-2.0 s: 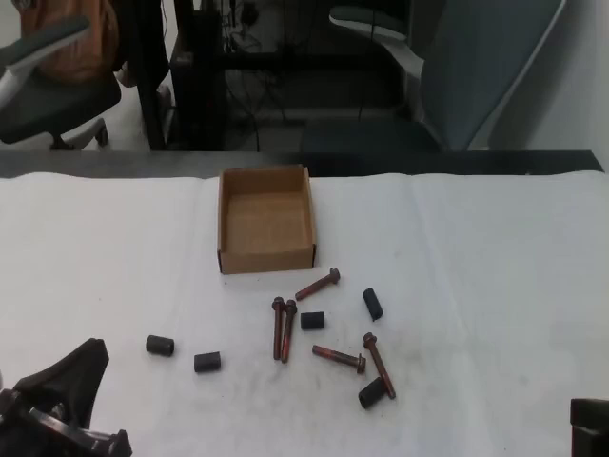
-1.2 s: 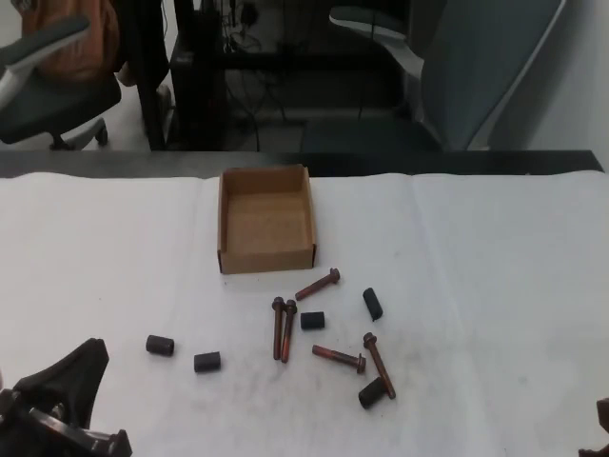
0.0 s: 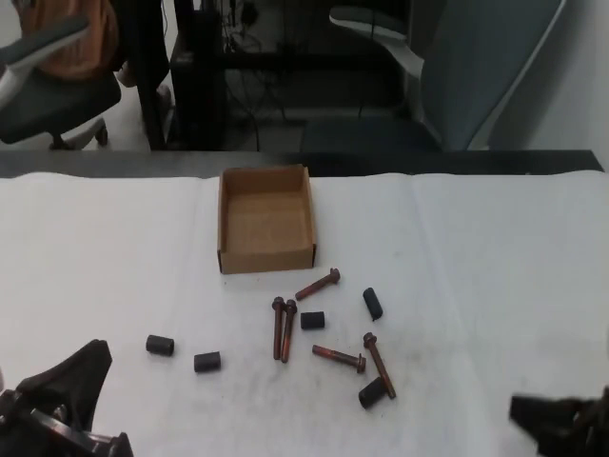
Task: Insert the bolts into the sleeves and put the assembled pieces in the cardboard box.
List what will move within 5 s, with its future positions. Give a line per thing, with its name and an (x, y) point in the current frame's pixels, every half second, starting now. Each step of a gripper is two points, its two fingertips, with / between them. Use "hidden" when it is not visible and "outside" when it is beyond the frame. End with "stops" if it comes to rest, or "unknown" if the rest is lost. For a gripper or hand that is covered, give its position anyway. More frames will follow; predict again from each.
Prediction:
black sleeve: (372, 304) (372, 304) (372, 304) (382, 305) hidden hidden hidden hidden hidden hidden (328, 372)
rusty bolt: (340, 358) (340, 358) (340, 358) (340, 358) (340, 358) (340, 358) (340, 358) (340, 360) (333, 347) (299, 276) (265, 206)
left gripper: (96, 341)/(106, 345) (84, 345)/(137, 352) (93, 366)/(146, 374) (121, 387)/(151, 394) (197, 371)/(213, 388) (284, 346)/(288, 375) (340, 336)/(336, 368) (348, 346)/(343, 368) (345, 339)/(342, 351) (300, 257)/(307, 266) (255, 175)/(272, 182)
right gripper: (512, 414)/(517, 400) (452, 402)/(457, 381) (383, 299)/(411, 293) (379, 307)/(397, 308) (433, 310)/(449, 311) (501, 313)/(517, 311) (549, 329)/(565, 325) (568, 367)/(583, 362) (558, 396)/(572, 389) (438, 391)/(451, 372) (317, 387)/(330, 355)

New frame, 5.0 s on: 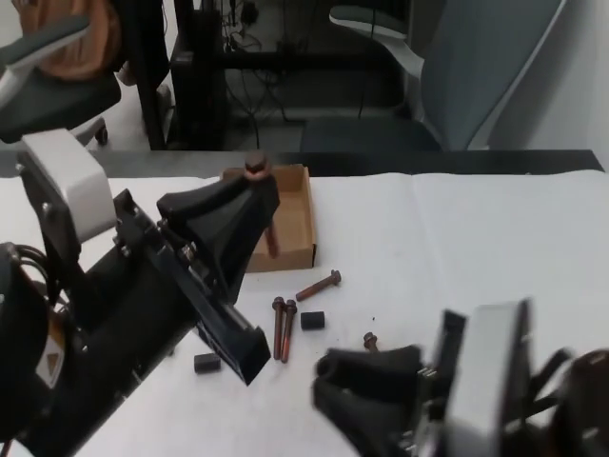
black sleeve: (328, 372) (283, 298) (295, 254) (291, 241) (318, 203) (324, 154) hidden (277, 201) (271, 221) stops
rusty bolt: (265, 206) (276, 203) (275, 211) (288, 219) (321, 213) (318, 157) (290, 154) (279, 206) (273, 225) stops
black sleeve: (207, 362) (207, 362) (207, 362) (207, 362) (207, 362) (207, 362) (207, 362) (207, 362) (207, 360) (235, 241) (215, 217)
left gripper: (255, 175)/(272, 182) (263, 172)/(282, 178) (264, 181)/(283, 187) (261, 192)/(290, 204) (226, 210)/(283, 253) (207, 288)/(232, 339) (207, 327)/(213, 375) (211, 344)/(214, 391) (207, 352)/(209, 371) (228, 232)/(238, 244) (212, 208)/(222, 226)
right gripper: (317, 387)/(330, 355) (270, 311)/(289, 281) (281, 268)/(303, 240) (278, 254)/(300, 227) (306, 209)/(327, 187) (310, 159)/(328, 144) (279, 152)/(298, 148) (270, 179)/(290, 176) (272, 109)/(306, 105) (344, 178)/(391, 160) (358, 313)/(395, 294)

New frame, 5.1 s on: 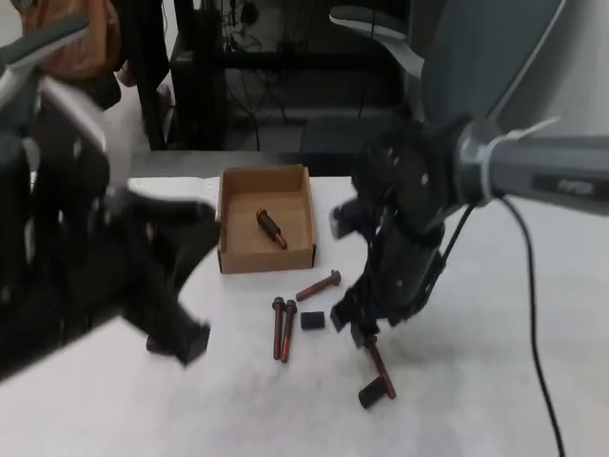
black sleeve: (209, 216) (213, 265) (257, 303) (271, 302) (274, 295) (276, 298) (279, 299) (281, 298) hidden hidden (255, 252)
rusty bolt: (380, 365) (350, 308) hidden hidden hidden hidden hidden hidden hidden (265, 290) (257, 257)
black sleeve: (372, 392) (344, 386) (320, 379) stops
left gripper: (207, 207)/(217, 227) (212, 257)/(222, 274) (256, 294)/(267, 310) (269, 294)/(281, 309) (272, 287)/(285, 302) (274, 291)/(286, 306) (278, 292)/(291, 307) (279, 291)/(293, 306) (274, 283)/(287, 298) (267, 274)/(280, 289) (250, 232)/(266, 247)
right gripper: (359, 341)/(393, 322) (339, 280)/(359, 275) (287, 187)/(301, 176) (270, 185)/(284, 173) (265, 204)/(279, 193) (264, 206)/(278, 196) (261, 207)/(276, 196) (261, 209)/(275, 198) (257, 238)/(282, 224) (253, 274)/(290, 255) (288, 250)/(319, 227)

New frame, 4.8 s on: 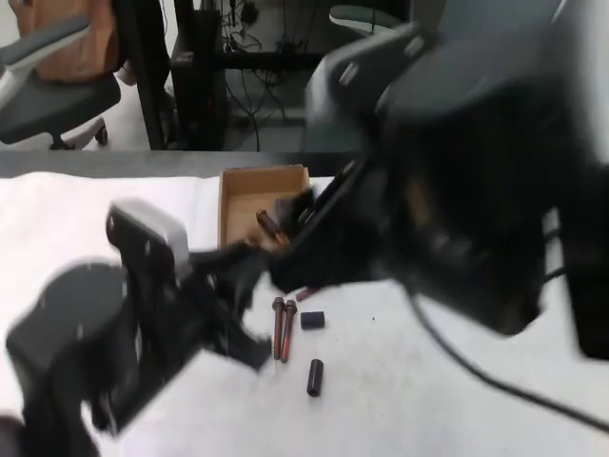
black sleeve: (269, 225) (272, 223) (275, 221) (278, 220) stops
rusty bolt: (272, 228) (275, 227) (277, 226) (280, 225) stops
black sleeve: (254, 254) (255, 248) (257, 241) hidden hidden hidden hidden (257, 242) (257, 242) (257, 242) hidden
rusty bolt: (257, 262) (257, 251) (258, 239) hidden hidden hidden hidden (258, 239) stops
black sleeve: (315, 378) (319, 378) (323, 378) hidden hidden hidden hidden hidden hidden hidden (462, 232)
rusty bolt: (278, 328) (278, 328) (278, 328) (278, 328) (278, 328) (278, 328) (278, 328) (278, 328) (278, 328) (258, 329) (268, 306)
left gripper: (247, 246)/(264, 258) (255, 212)/(269, 232) (263, 178)/(274, 205) (265, 228)/(280, 250) (265, 298)/(285, 313) (262, 320)/(285, 329) (258, 309)/(282, 315) (255, 300)/(279, 303) (253, 297)/(280, 300) (248, 312)/(261, 313) (260, 285)/(273, 285)
right gripper: (282, 221)/(314, 192) (297, 294)/(326, 279) (313, 368)/(338, 365) (369, 320)/(391, 320) (436, 242)/(454, 241) (466, 212)/(482, 211) (473, 215)/(489, 213) (478, 217)/(494, 214) (478, 217)/(494, 214) (479, 218)/(495, 215) (457, 240)/(468, 225)

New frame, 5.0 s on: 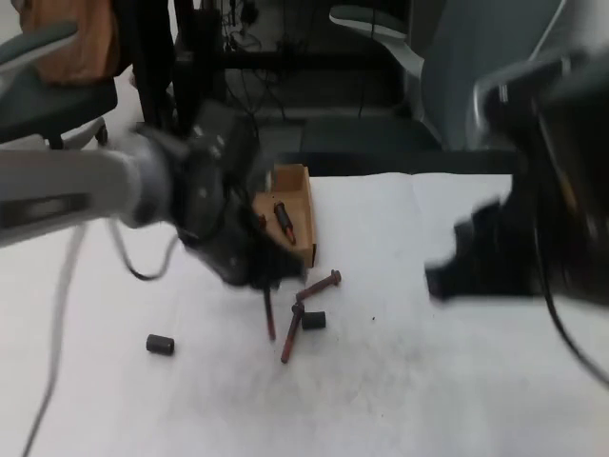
black sleeve: (462, 232) (329, 389) (301, 379) (272, 369) (262, 334) (267, 296) (300, 262) (325, 210) (296, 198) (283, 226) (278, 240)
rusty bolt: (268, 306) (267, 283) (262, 290) (256, 296) (257, 303) (266, 303) (302, 275) (328, 218) (298, 200) (286, 223) hidden
left gripper: (260, 285)/(273, 285) (262, 215)/(280, 231) (253, 219)/(273, 236) (245, 222)/(267, 242) (248, 233)/(270, 255) (238, 224)/(277, 262) (192, 207)/(260, 260) (156, 289)/(220, 329) (140, 395)/(186, 409) (133, 392)/(163, 384) (146, 373)/(172, 355)
right gripper: (457, 240)/(468, 225) (318, 398)/(338, 374) (288, 388)/(309, 361) (258, 378)/(280, 349) (248, 345)/(272, 317) (254, 307)/(278, 281) (288, 268)/(310, 248) (315, 212)/(335, 200) (285, 191)/(304, 187) (276, 205)/(302, 198) (290, 206)/(326, 192)

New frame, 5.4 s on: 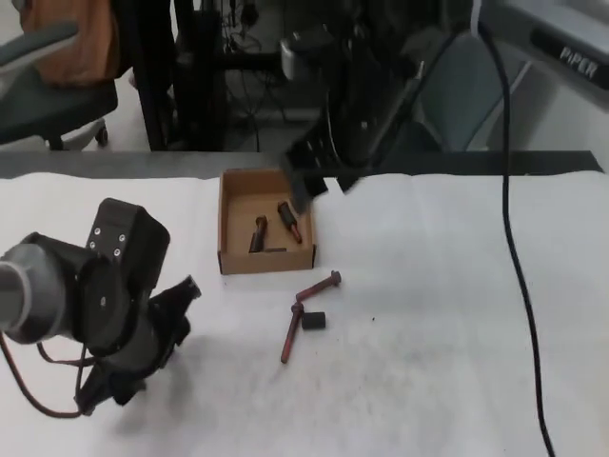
rusty bolt: (319, 286) (319, 286) (319, 286) (319, 286) (320, 283) (327, 263) (333, 242) (338, 243) (338, 243) (338, 244) hidden
left gripper: (156, 358)/(179, 331) (158, 312)/(175, 293) (160, 265)/(172, 255) (141, 239)/(153, 231) (114, 230)/(128, 220) (111, 228)/(124, 226) (121, 213)/(134, 229) (119, 212)/(132, 229) (114, 199)/(131, 210) (107, 176)/(129, 181) (103, 174)/(125, 178)
right gripper: (302, 207)/(344, 188) (306, 232)/(345, 224) (310, 257)/(346, 261) (311, 271)/(346, 284) (316, 276)/(345, 290) (337, 256)/(347, 255) (333, 199)/(351, 202) (337, 205)/(353, 220) (357, 229)/(354, 252) (360, 239)/(355, 256) (359, 238)/(353, 248)

